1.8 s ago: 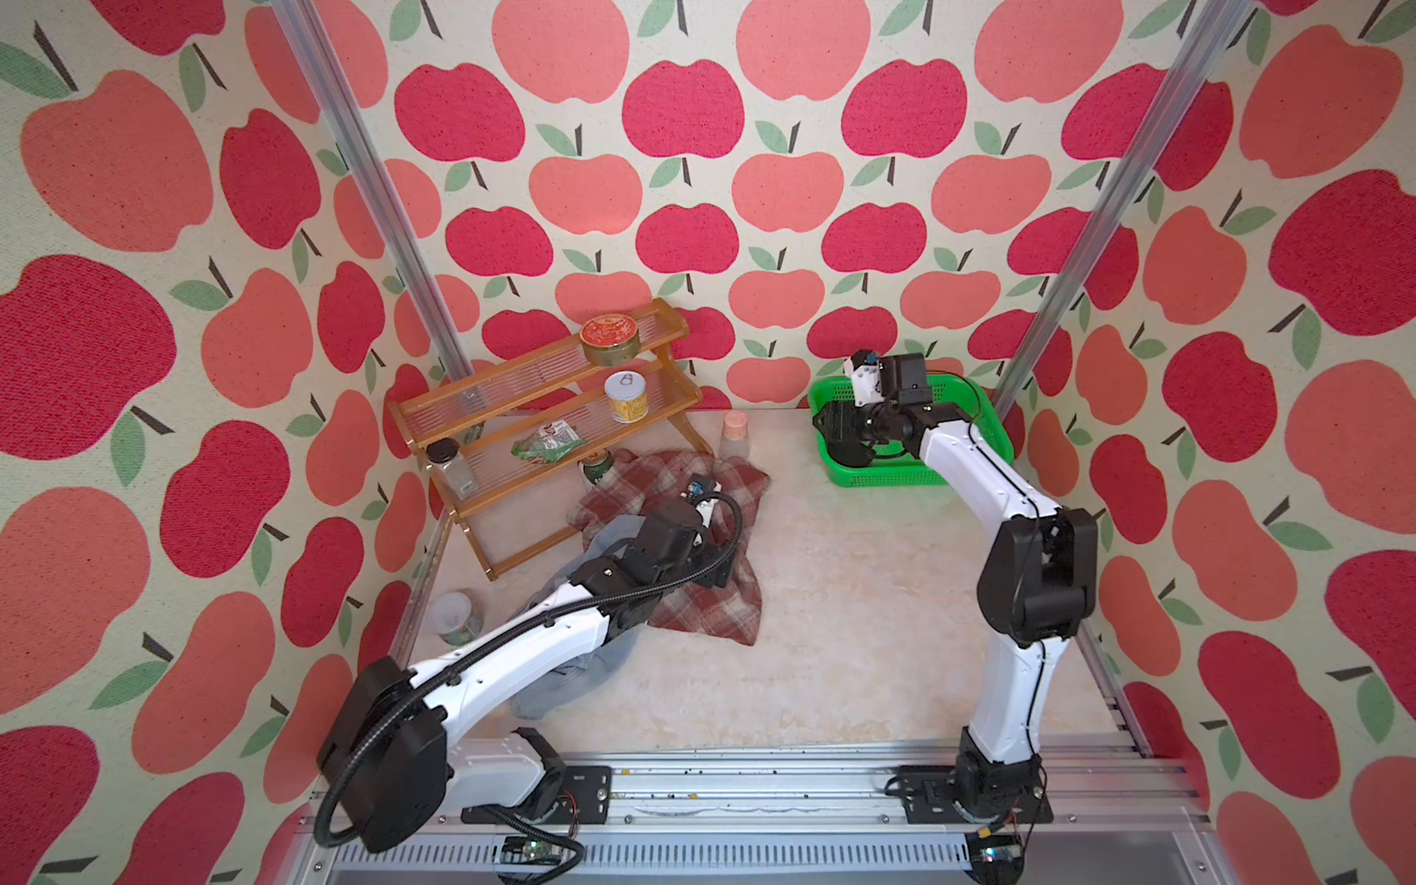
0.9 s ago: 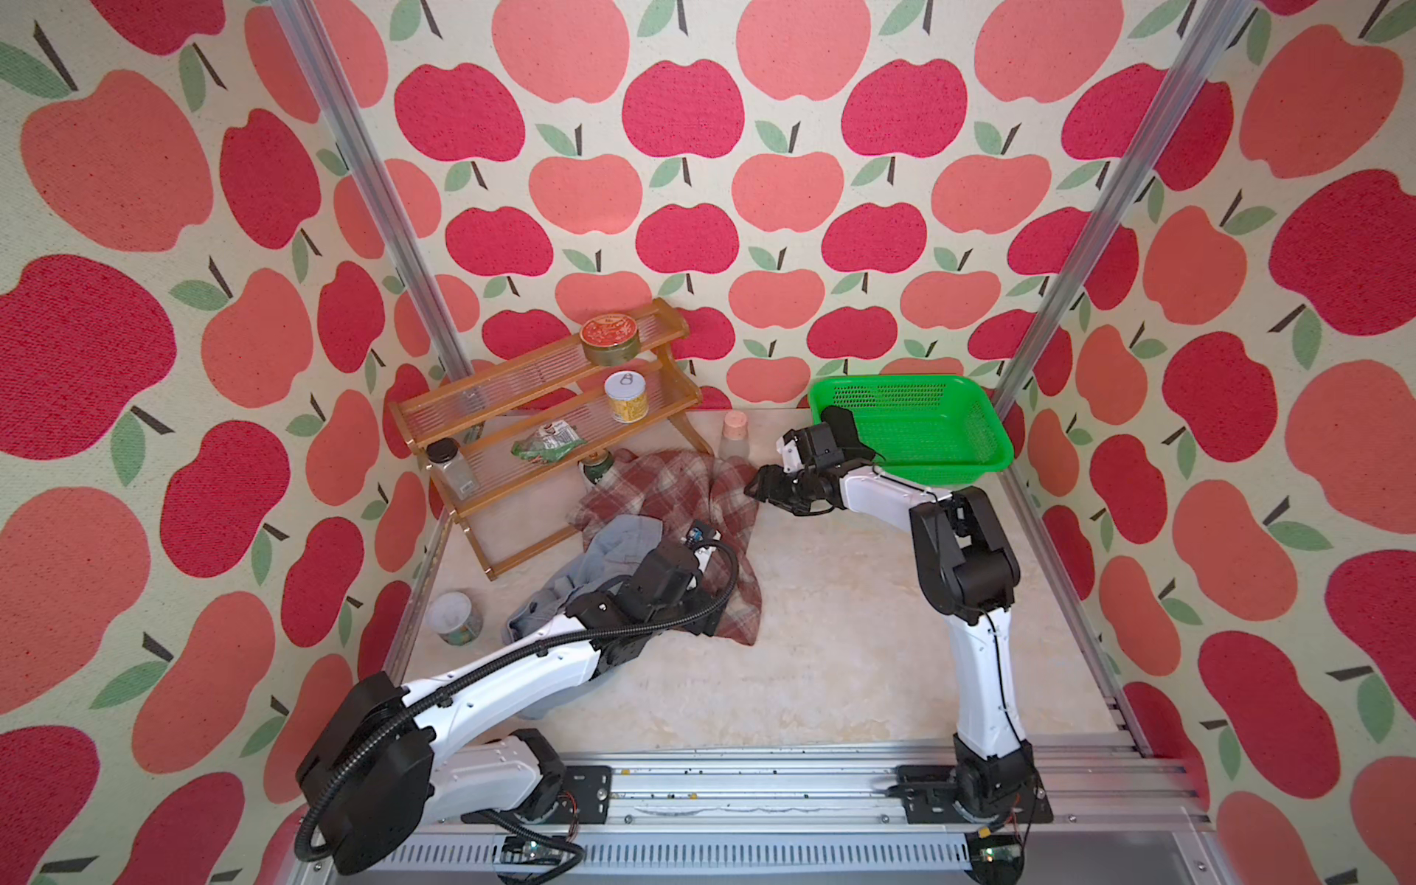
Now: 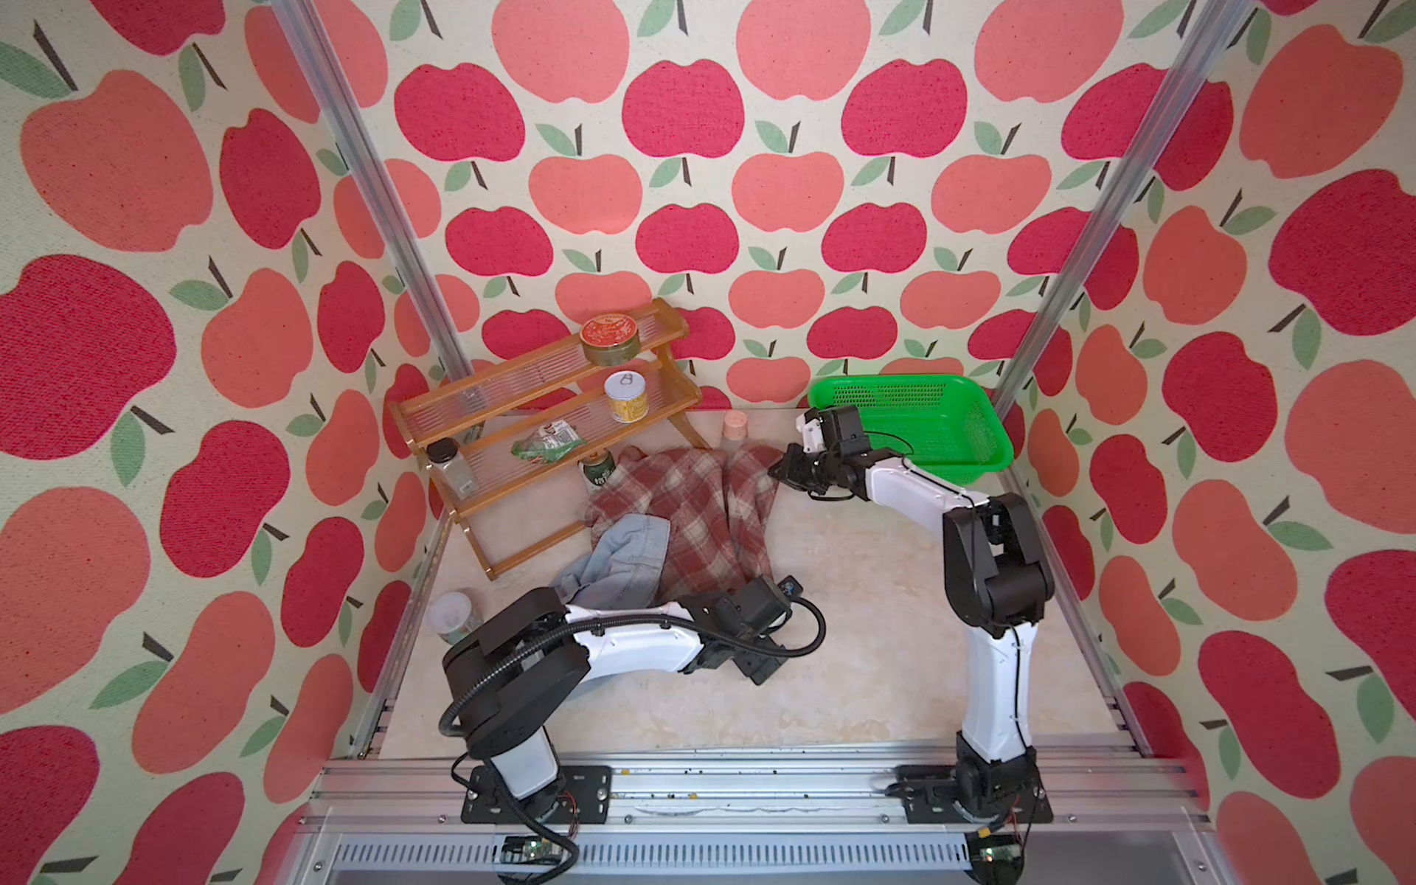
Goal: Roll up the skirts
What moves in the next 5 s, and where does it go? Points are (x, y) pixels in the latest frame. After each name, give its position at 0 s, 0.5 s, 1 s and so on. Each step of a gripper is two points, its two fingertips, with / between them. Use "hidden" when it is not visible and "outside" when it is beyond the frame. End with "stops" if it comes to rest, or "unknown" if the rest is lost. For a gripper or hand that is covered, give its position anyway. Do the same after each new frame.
red plaid skirt: (697, 518) (706, 518) (805, 487) (799, 485) (794, 482) (788, 480) (792, 485) (792, 485) (794, 493) (803, 510) (812, 528)
blue denim skirt: (591, 608) (597, 606) (628, 624) stops
robot's left gripper: (742, 614)/(776, 655) (751, 614)/(755, 619) (773, 517)/(779, 525) (739, 502)/(750, 514) (711, 490)/(750, 538) (697, 530)/(743, 574) (713, 556)/(759, 587) (732, 585)/(769, 602) (748, 586)/(773, 596) (778, 594)/(783, 596) (790, 593)/(792, 595)
robot's right gripper: (774, 470)/(775, 471) (790, 461)/(790, 461) (839, 388)/(840, 388) (846, 353)/(847, 353) (769, 350)/(770, 350) (792, 368)/(793, 368) (803, 384)/(803, 384) (807, 387)/(808, 387) (823, 403)/(823, 403) (835, 409)/(836, 409) (896, 499)/(903, 503)

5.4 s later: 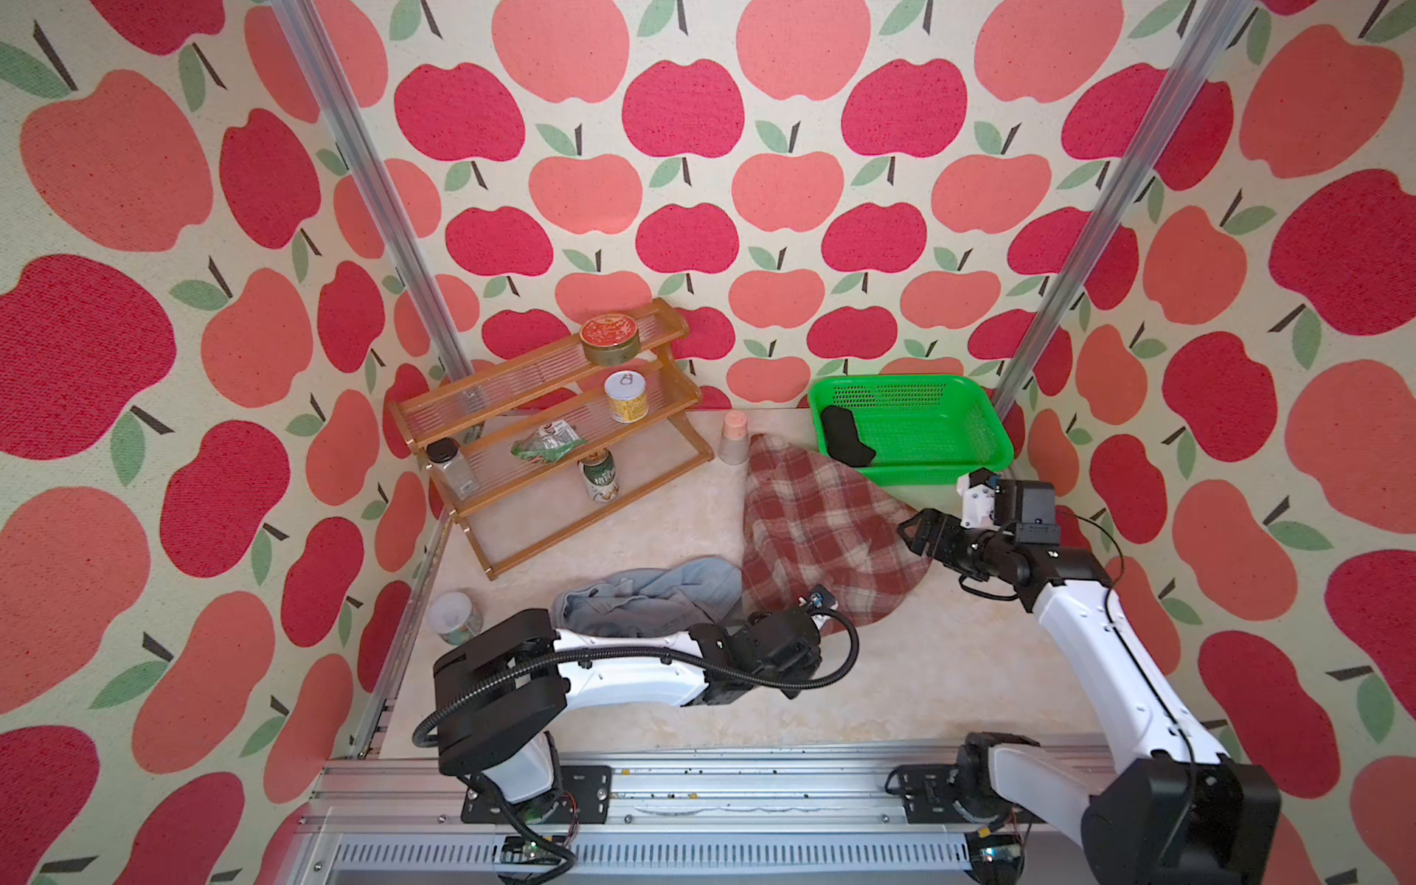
red plaid skirt: (819, 542) (822, 542) (821, 544) (821, 544) (809, 552) (797, 560) (789, 562) (783, 562) (789, 560) (808, 551) (839, 532)
robot's left gripper: (806, 645)/(809, 647) (799, 652)/(802, 655) (794, 654)/(798, 658) (793, 654)/(796, 658) (783, 648)/(787, 651) (694, 620)/(701, 623) (681, 616)/(688, 618) (676, 613)/(684, 615) (674, 609)/(682, 611) (670, 578)/(679, 581) (748, 518)/(767, 533)
robot's right gripper: (901, 527)/(939, 545) (905, 518)/(944, 536) (873, 518)/(902, 535) (881, 530)/(881, 530) (893, 486)/(894, 487) (870, 522)/(891, 533) (863, 564)/(885, 575) (850, 574)/(861, 579) (871, 553)/(872, 554) (895, 515)/(896, 515) (928, 408)/(928, 408)

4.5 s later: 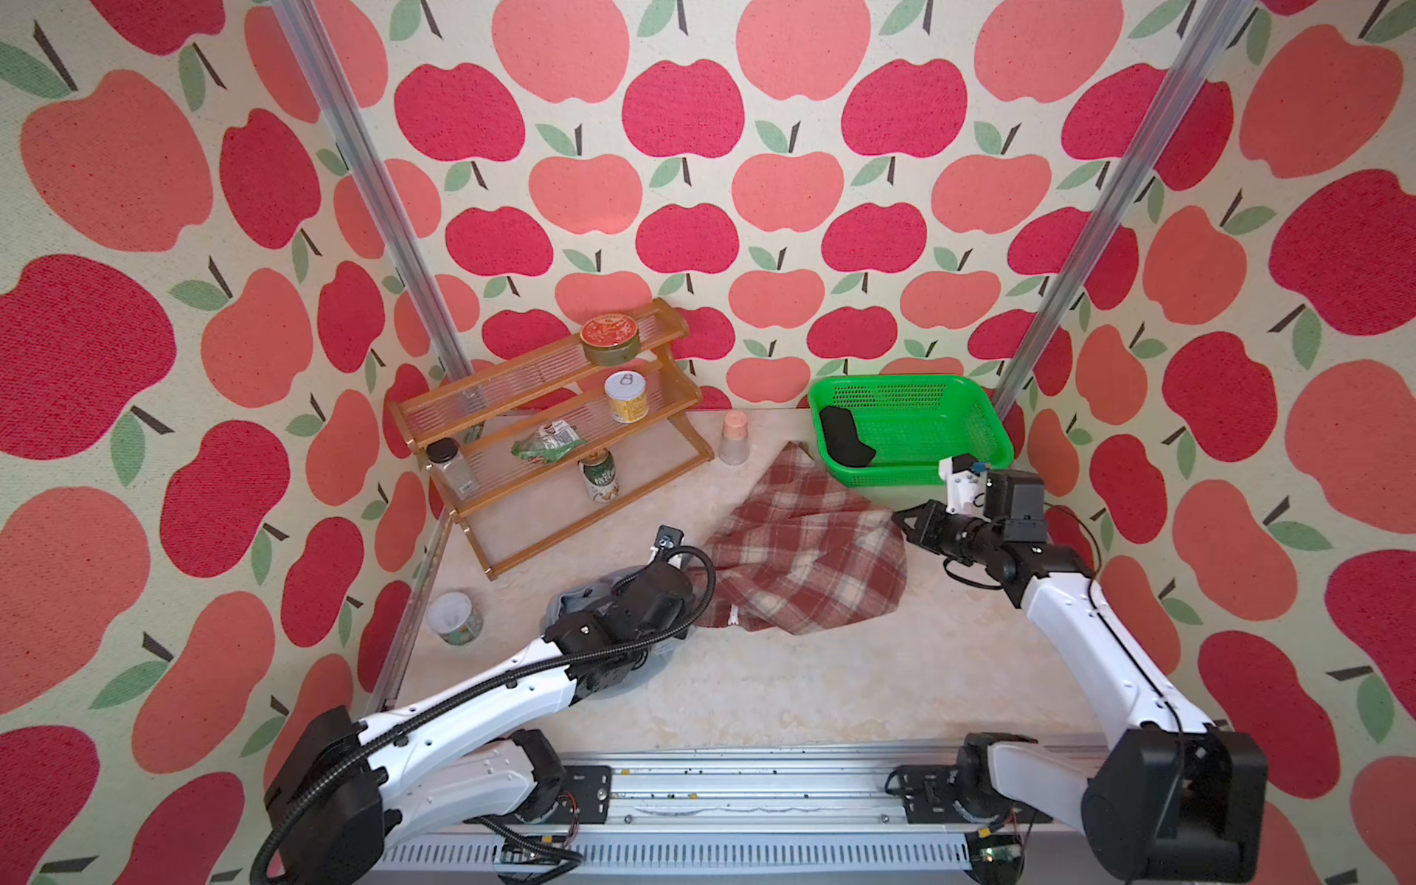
red plaid skirt: (808, 551) (839, 532) (845, 527) (842, 534) (841, 535) (841, 535) (866, 527) (816, 535) (735, 491) (816, 505) (858, 529)
robot's left gripper: (670, 578)/(679, 581) (748, 518)/(767, 533) (809, 601)/(837, 640) (839, 619)/(871, 657) (828, 643)/(854, 669) (832, 650)/(834, 651) (833, 608)/(835, 611) (733, 543)/(738, 549) (783, 516)/(789, 529) (961, 617)/(966, 639) (911, 582)/(934, 644)
robot's right gripper: (895, 515)/(896, 515) (928, 408)/(928, 408) (914, 430)/(915, 430) (915, 439)/(915, 439) (913, 436)/(913, 437) (921, 436)/(921, 436) (948, 414)/(948, 414) (890, 359)/(890, 359) (789, 298)/(789, 298) (917, 361)/(918, 361) (929, 372)/(955, 390)

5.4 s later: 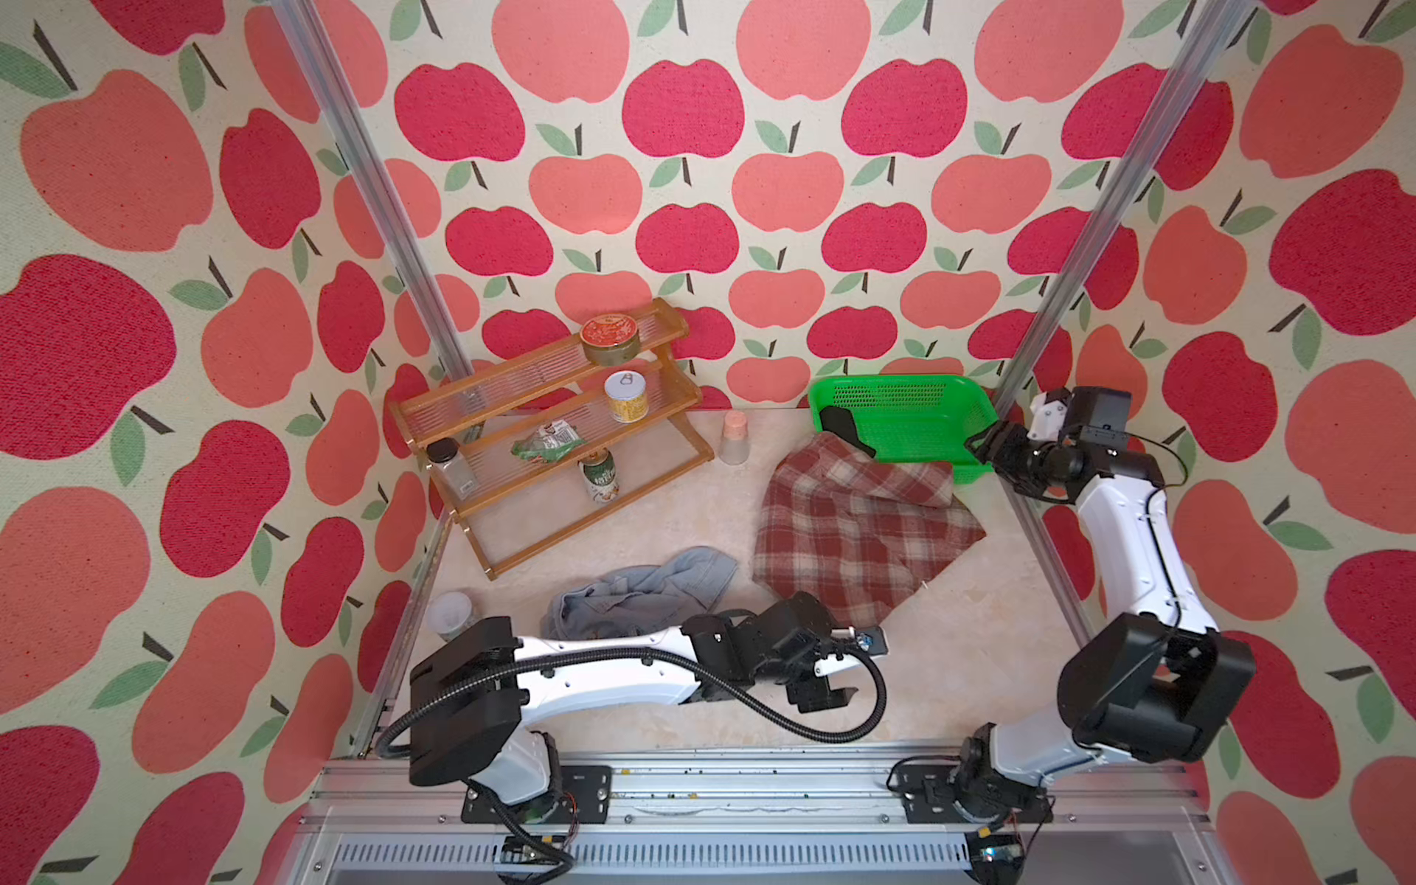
red plaid skirt: (858, 529) (858, 529) (858, 529) (858, 529) (856, 527) (854, 524) (852, 524) (850, 524) (875, 522) (906, 520) (922, 515)
robot's left gripper: (841, 630)/(853, 688) (843, 643)/(840, 697) (851, 621)/(849, 665) (864, 626)/(863, 641) (861, 627)/(861, 632) (855, 618)/(855, 623) (853, 614)/(853, 619) (852, 613)/(852, 619) (849, 578)/(850, 584) (772, 478)/(779, 487) (741, 491)/(748, 498)
robot's right gripper: (968, 442)/(994, 463) (993, 522)/(1014, 550) (1000, 534)/(1018, 561) (996, 532)/(1012, 558) (985, 509)/(1000, 533) (982, 513)/(989, 522) (978, 516)/(990, 531) (979, 532)/(981, 533) (970, 495)/(972, 497) (1016, 409)/(1018, 410) (963, 389)/(965, 390)

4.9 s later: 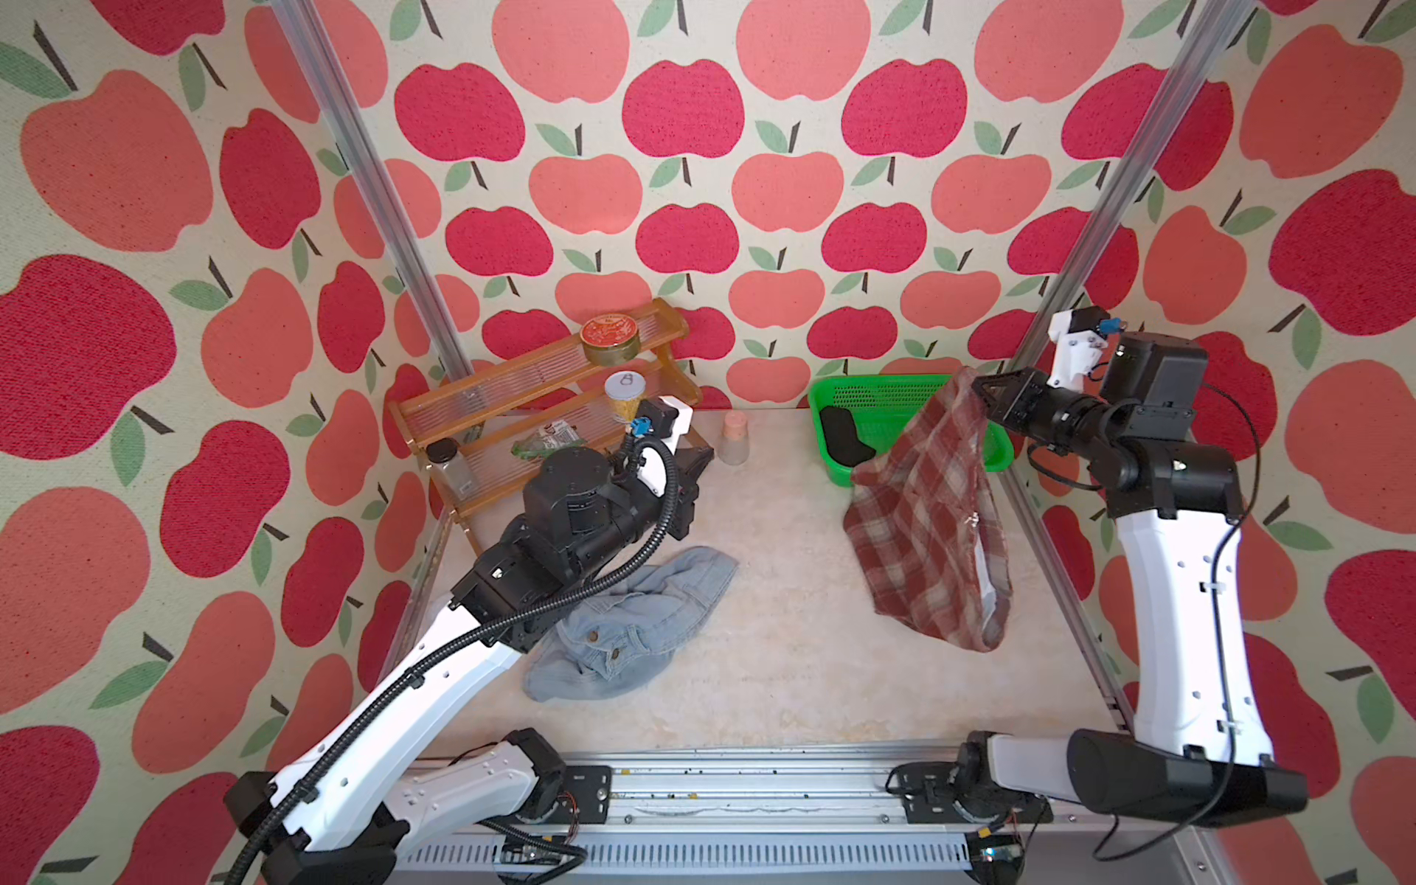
red plaid skirt: (931, 518) (886, 505) (848, 496) (843, 497) (843, 493) (850, 482) (817, 480) (757, 437) (769, 445) (794, 584) (794, 584)
robot's left gripper: (712, 453)/(713, 454) (817, 586)/(829, 622) (805, 586)/(823, 635) (843, 599)/(869, 663) (854, 569)/(887, 618) (847, 576)/(848, 578) (698, 442)/(701, 444) (636, 363)/(639, 365) (849, 566)/(851, 569) (901, 613)/(923, 660) (737, 573)/(772, 592)
robot's right gripper: (971, 385)/(972, 386) (919, 377)/(921, 377) (857, 384)/(859, 384) (855, 385)/(856, 385) (856, 396)/(858, 396) (892, 394)/(894, 394) (940, 376)/(942, 377) (820, 282)/(821, 283) (901, 404)/(902, 405) (920, 460)/(946, 479) (863, 526)/(893, 536)

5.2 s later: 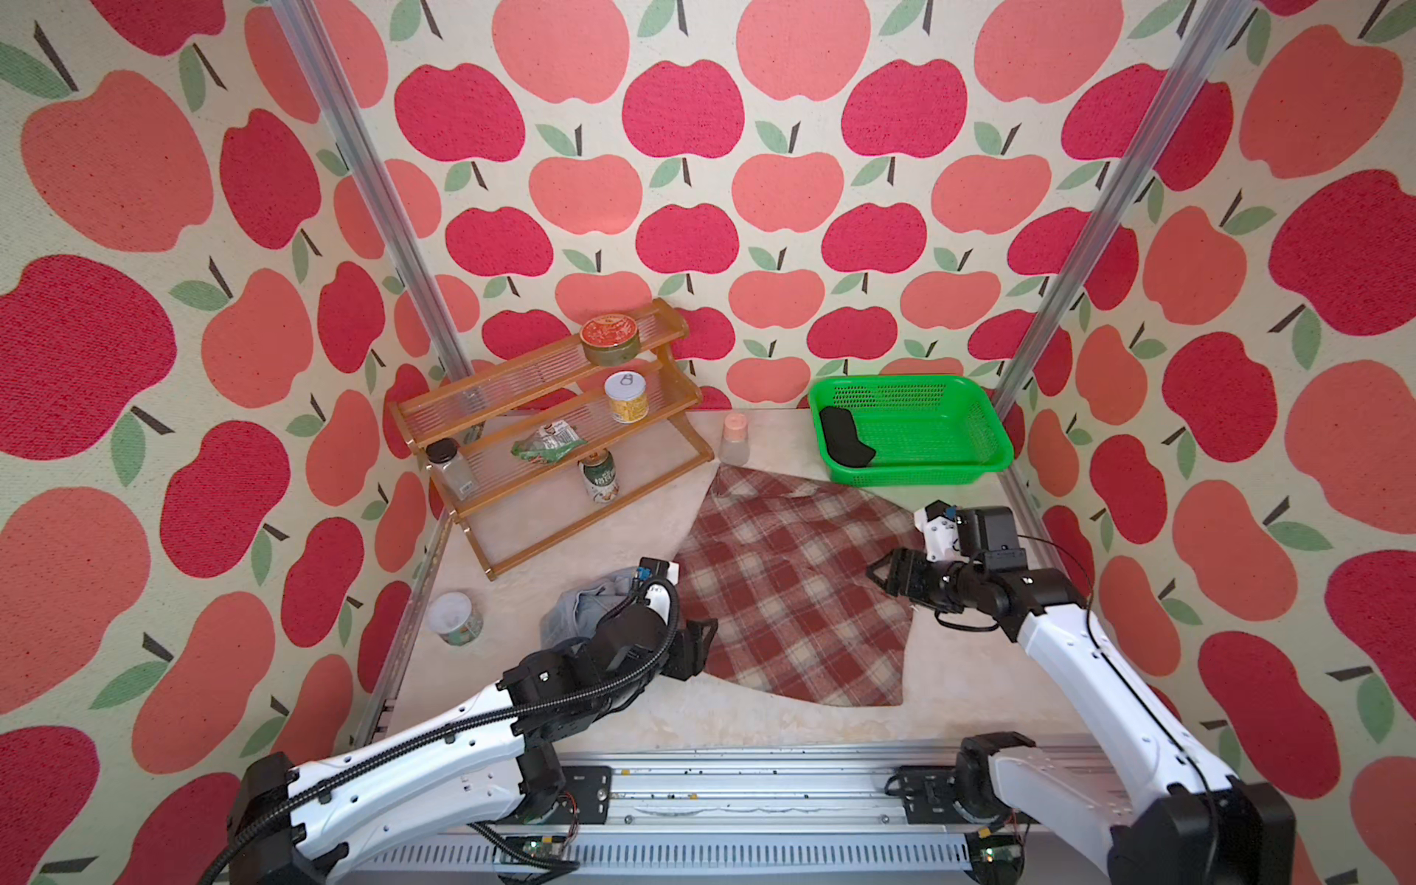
red plaid skirt: (794, 584) (794, 584) (794, 584) (794, 584) (794, 581) (793, 578) (783, 569) (767, 568) (753, 589) (753, 580) (757, 560)
robot's left gripper: (679, 616)/(715, 623) (639, 655)/(676, 651) (637, 648)/(668, 641) (663, 634)/(673, 632) (668, 610)/(670, 609) (661, 597)/(663, 597) (656, 577)/(657, 577) (629, 536)/(631, 536) (609, 580)/(611, 580) (607, 582)/(609, 581) (637, 506)/(639, 506)
robot's right gripper: (868, 569)/(897, 581) (873, 622)/(894, 638) (881, 641)/(902, 657) (882, 650)/(901, 666) (876, 678)/(903, 690) (864, 679)/(883, 687) (861, 664)/(863, 665) (865, 618)/(866, 618) (841, 700)/(842, 700) (834, 673)/(836, 673) (876, 595)/(877, 595)

